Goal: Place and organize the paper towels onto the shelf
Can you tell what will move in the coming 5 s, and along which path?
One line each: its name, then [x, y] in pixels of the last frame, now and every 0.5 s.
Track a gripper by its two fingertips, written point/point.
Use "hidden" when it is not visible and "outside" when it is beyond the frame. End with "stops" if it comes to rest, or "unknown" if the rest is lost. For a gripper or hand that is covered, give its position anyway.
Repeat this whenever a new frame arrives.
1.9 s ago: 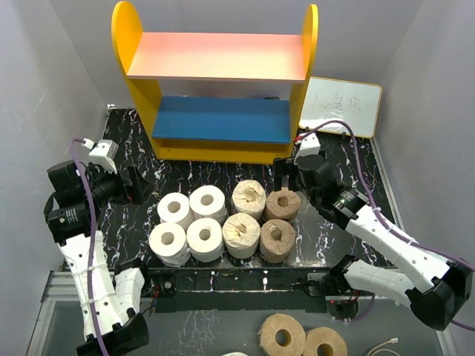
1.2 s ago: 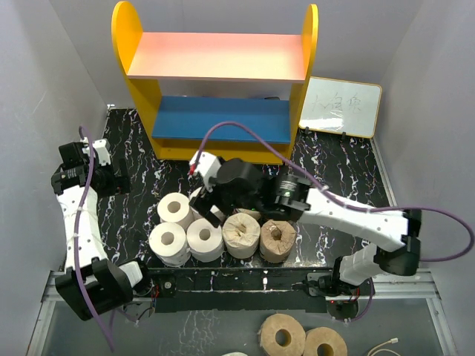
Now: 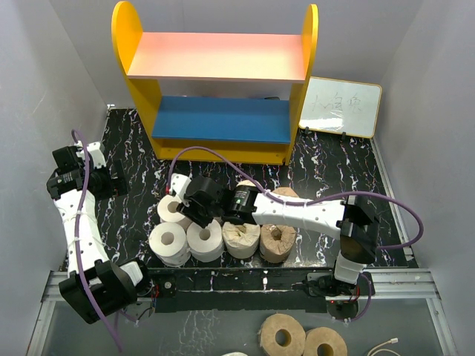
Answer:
patterned white paper roll: hidden [209, 205] [209, 205] [209, 205] [209, 205] hidden hidden [260, 111] [268, 105] [270, 111] [271, 111]
robot's right gripper: [192, 216]/[195, 210] [197, 212]/[203, 203] [195, 219]/[203, 206] [195, 217]/[205, 202] [201, 212]/[210, 199] [205, 205]/[206, 203] [220, 145]/[223, 142] [253, 112]/[256, 109] [263, 104]/[266, 101] [263, 113]/[266, 110] [264, 113]/[270, 108]

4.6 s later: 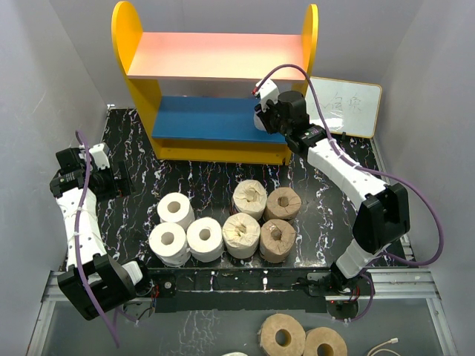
robot's left gripper: [112, 196]/[136, 190] [112, 196]/[136, 190] [112, 196]/[136, 190] [112, 196]/[136, 190] [112, 195]/[137, 189] [156, 181]/[175, 193] [160, 194]/[177, 208] [158, 193]/[177, 204] [152, 195]/[172, 206] [158, 199]/[174, 208] [168, 204]/[171, 205]
robot's right gripper: [264, 115]/[267, 113] [264, 112]/[270, 108] [264, 115]/[270, 111] [254, 118]/[277, 103] [255, 145]/[277, 134] [251, 170]/[272, 160] [254, 175]/[276, 165] [256, 177]/[278, 167] stops

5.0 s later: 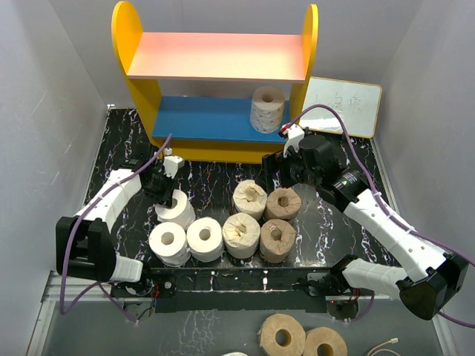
plain white paper roll: [175, 210] [169, 180] [168, 161] [174, 164] [178, 162] [180, 154] [182, 158] [182, 157] [183, 154] [186, 154] [188, 150]
robot's left gripper: [169, 204]/[171, 205] [159, 179]/[164, 180] [154, 165]/[159, 163] [163, 168]/[168, 167] [166, 164]/[171, 162] [168, 158]/[173, 156] [170, 161]/[174, 158] [170, 164]/[174, 161] [172, 159]/[175, 156] [174, 161]/[177, 158] [176, 154]/[179, 151]

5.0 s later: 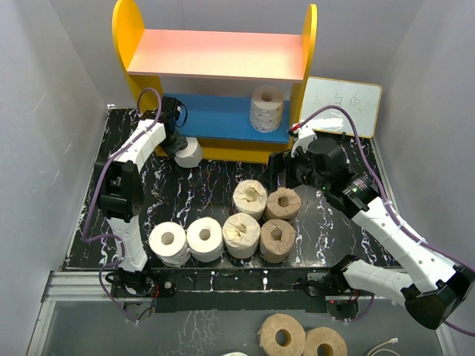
plain white paper roll: [188, 151] [188, 150] [188, 149] [188, 149] [188, 149] [188, 145] [188, 140] stops
robot's left gripper: [176, 154]/[179, 151] [169, 155]/[185, 142] [166, 158]/[186, 146] [162, 168]/[185, 173] [181, 161]/[198, 177] [187, 152]/[205, 164] [186, 138]/[206, 148] [180, 143]/[199, 158] [135, 138]/[157, 146] [139, 116]/[160, 124] [144, 105]/[161, 110]
robot's right gripper: [259, 177]/[282, 168] [260, 177]/[282, 169] [261, 177]/[284, 168] [260, 177]/[282, 168] [259, 176]/[282, 167] [261, 176]/[285, 167] [262, 176]/[285, 167] [265, 168]/[289, 159] [287, 136]/[317, 136] [292, 142]/[321, 143] [300, 143]/[330, 145]

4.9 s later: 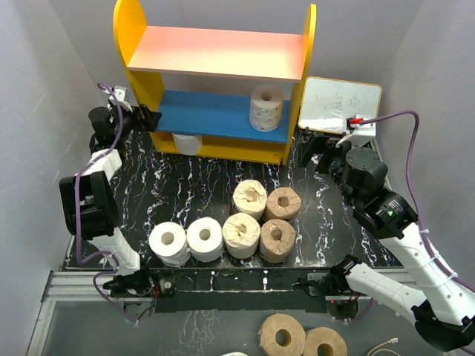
plain white paper roll: [188, 138] [188, 138] [188, 143] [190, 149] stops
robot's left gripper: [142, 108]/[161, 113] [147, 105]/[152, 106] [148, 109]/[152, 110] [148, 124]/[154, 126] [141, 139]/[164, 151] [141, 184]/[163, 195] [138, 183]/[161, 193] [137, 185]/[160, 194] stops
robot's right gripper: [300, 143]/[330, 145] [299, 147]/[328, 148] [297, 147]/[326, 149] [275, 159]/[302, 152] [245, 208]/[259, 192] [241, 207]/[254, 193] [240, 210]/[250, 201] [238, 210]/[244, 203] [239, 208]/[246, 200] [238, 209]/[245, 203] [243, 203]/[246, 200]

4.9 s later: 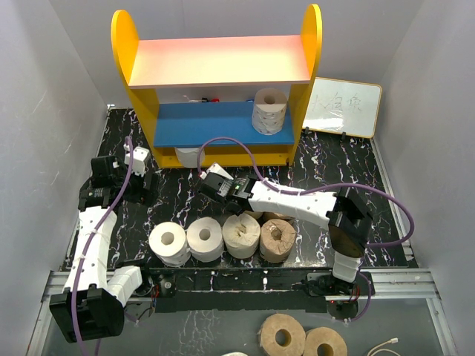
robot's right gripper: [243, 204]/[246, 200] [245, 200]/[246, 198] [251, 176]/[253, 174] [230, 207]/[248, 186] [233, 214]/[245, 199] [236, 211]/[245, 201] [240, 207]/[243, 203] [240, 207]/[243, 203] [243, 193]/[244, 190] [235, 205]/[251, 180] [234, 212]/[251, 191]

